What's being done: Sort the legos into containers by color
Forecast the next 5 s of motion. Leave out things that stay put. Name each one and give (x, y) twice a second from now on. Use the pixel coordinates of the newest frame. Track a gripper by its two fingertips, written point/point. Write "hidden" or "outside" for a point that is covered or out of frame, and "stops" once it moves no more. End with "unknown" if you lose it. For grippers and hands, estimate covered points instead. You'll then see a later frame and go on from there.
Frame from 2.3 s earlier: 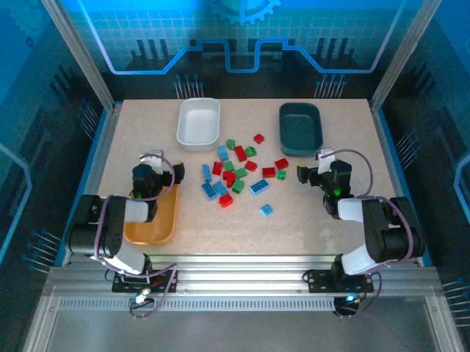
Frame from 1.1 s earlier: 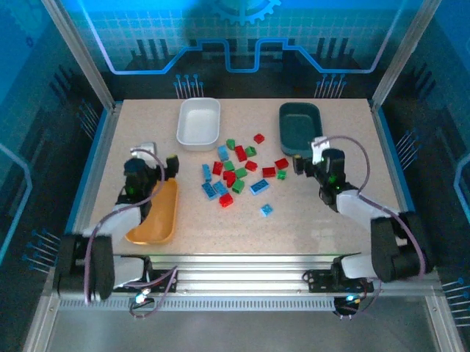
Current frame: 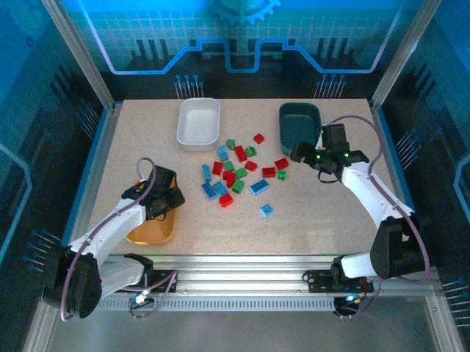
orange container: (152, 210) (151, 210) (150, 212) (157, 205) (207, 144) (246, 109) (258, 101) (257, 103) (248, 109) (243, 119) (240, 125)
red lego brick: (240, 153) (240, 153) (240, 153) (240, 153) (240, 153) (240, 153) (240, 153) (240, 153) (240, 154) (239, 159) (238, 163)
robot's left gripper: (162, 206)/(177, 199) (169, 210)/(182, 205) (167, 203)/(181, 199) (175, 201)/(176, 201) (226, 132)/(227, 132) (267, 105)/(268, 105) (275, 105)/(276, 105) (275, 105)/(276, 105) (266, 110)/(267, 110) (262, 120)/(263, 120) (255, 123)/(260, 123)
robot's right gripper: (295, 154)/(316, 161) (294, 158)/(315, 165) (294, 159)/(315, 165) (294, 160)/(315, 166) (300, 153)/(321, 161) (315, 151)/(335, 161) (313, 150)/(333, 160) (309, 149)/(328, 158) stops

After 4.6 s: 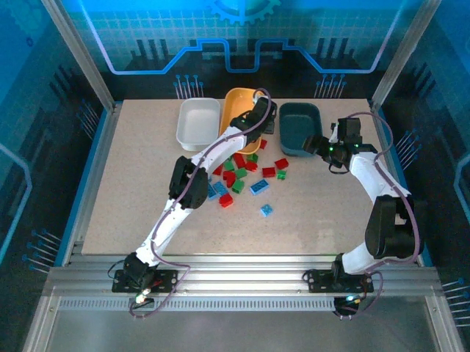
orange container: (242, 121) (239, 127) (239, 128) (239, 128) (236, 126) (235, 125) stops
robot's left gripper: (262, 121)/(263, 121) (253, 123)/(259, 123) (252, 122)/(262, 121) (190, 142)/(206, 136) (187, 160)/(203, 154) (187, 163)/(203, 157) (188, 164)/(203, 157) (188, 164)/(203, 157) (188, 164)/(203, 157) (188, 163)/(204, 157) (192, 141)/(207, 135)
robot's right gripper: (307, 146)/(326, 156) (308, 145)/(327, 155) (305, 140)/(317, 144) (266, 140)/(275, 140) (263, 147)/(274, 144) (260, 152)/(275, 147) (258, 149)/(270, 145) (258, 148)/(267, 144) (259, 148)/(266, 145) (263, 147)/(270, 145) (274, 129)/(282, 128)

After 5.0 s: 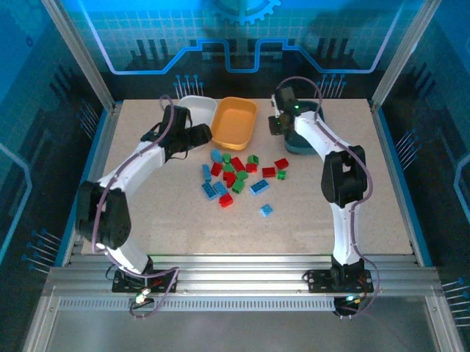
orange container: (233, 124) (233, 124) (236, 125) (239, 126) stops
white container: (192, 122) (195, 122) (196, 124) (197, 126) (198, 128) stops
dark green container: (305, 128) (305, 128) (298, 128) (291, 128) (283, 128) stops
small red lego brick: hidden (299, 138) (293, 138) (286, 138) (280, 139) (279, 139) (279, 140) (279, 140) (279, 140) (279, 140) hidden
robot's left gripper: (192, 141)/(207, 134) (203, 128)/(217, 123) (201, 129)/(216, 124) (207, 136)/(219, 132) (216, 145)/(226, 141) (218, 146)/(229, 141) (207, 128)/(222, 123) (186, 189)/(203, 177) (185, 187)/(202, 175) (181, 183)/(199, 171) (183, 183)/(199, 168)
robot's right gripper: (275, 129)/(283, 128) (295, 130)/(310, 130) (317, 128)/(333, 130) (313, 139)/(321, 140) (297, 142)/(304, 142) (296, 144)/(303, 144) (296, 137)/(314, 138) (272, 168)/(290, 167) (279, 174)/(290, 174) (285, 172)/(292, 173) (256, 142)/(264, 142)

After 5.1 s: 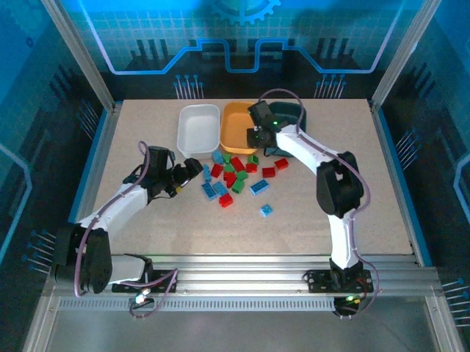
blue lego brick: (206, 173) (206, 173) (206, 173) (206, 173) (198, 177) (198, 136) (203, 139) (207, 142) stops
robot's left gripper: (184, 184)/(200, 169) (186, 188)/(202, 176) (200, 175)/(215, 168) (199, 173)/(210, 169) (196, 173)/(201, 172) (196, 132)/(200, 131) (197, 133)/(212, 126) (184, 145)/(203, 134) (184, 169)/(202, 158) stops
robot's right gripper: (252, 141)/(260, 141) (243, 135)/(255, 134) (253, 148)/(269, 146) (276, 179)/(292, 176) (291, 173)/(307, 174) (303, 168)/(319, 174) (295, 169)/(314, 177) (276, 160)/(295, 168) (275, 161)/(292, 170) (282, 168)/(291, 172) (288, 167)/(296, 170)

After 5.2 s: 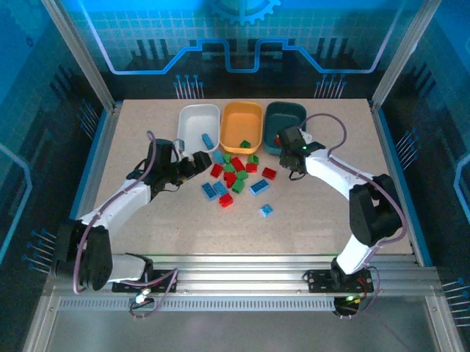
green lego brick: (238, 186) (238, 186) (238, 186) (238, 186) (239, 187) (239, 187) hidden hidden hidden hidden (253, 131)
robot's left gripper: (192, 172)/(210, 162) (216, 183)/(236, 176) (229, 177)/(249, 179) (234, 186)/(251, 190) (234, 185)/(251, 189) (236, 183)/(248, 186) (236, 188)/(247, 191) (237, 190)/(243, 192) (239, 134)/(246, 135) (240, 135)/(247, 135) (227, 123)/(251, 122)
robot's right gripper: (289, 160)/(298, 162) (285, 136)/(294, 137) (283, 134)/(299, 136) (294, 156)/(310, 159) (296, 163)/(313, 167) (299, 164)/(316, 168) (300, 166)/(317, 170) (302, 175)/(319, 180) (300, 179)/(318, 185) (299, 178)/(317, 184) (300, 175)/(318, 181)

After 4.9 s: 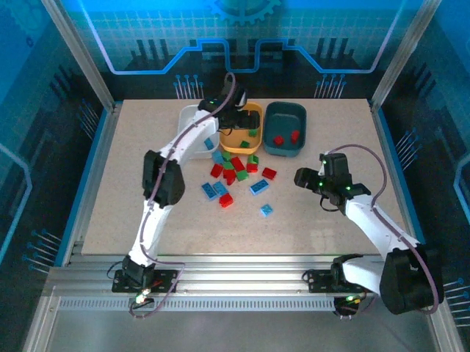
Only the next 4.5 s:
blue lego brick: (209, 191) (209, 191) (209, 191) (209, 191) hidden (209, 191) (209, 191) (205, 175) (202, 148) (202, 143)
robot's left gripper: (233, 123)/(254, 123) (191, 148)/(214, 143) (180, 177)/(199, 164) (191, 208)/(211, 197) (199, 209)/(219, 200) (194, 192)/(209, 184) (205, 186)/(211, 183) (199, 180)/(205, 178) (193, 129)/(199, 126) (192, 132)/(211, 125)
robot's right gripper: (299, 176)/(317, 182) (300, 172)/(318, 178) (298, 174)/(316, 179) (292, 179)/(310, 183) (293, 179)/(313, 183) (292, 181)/(311, 185) stops

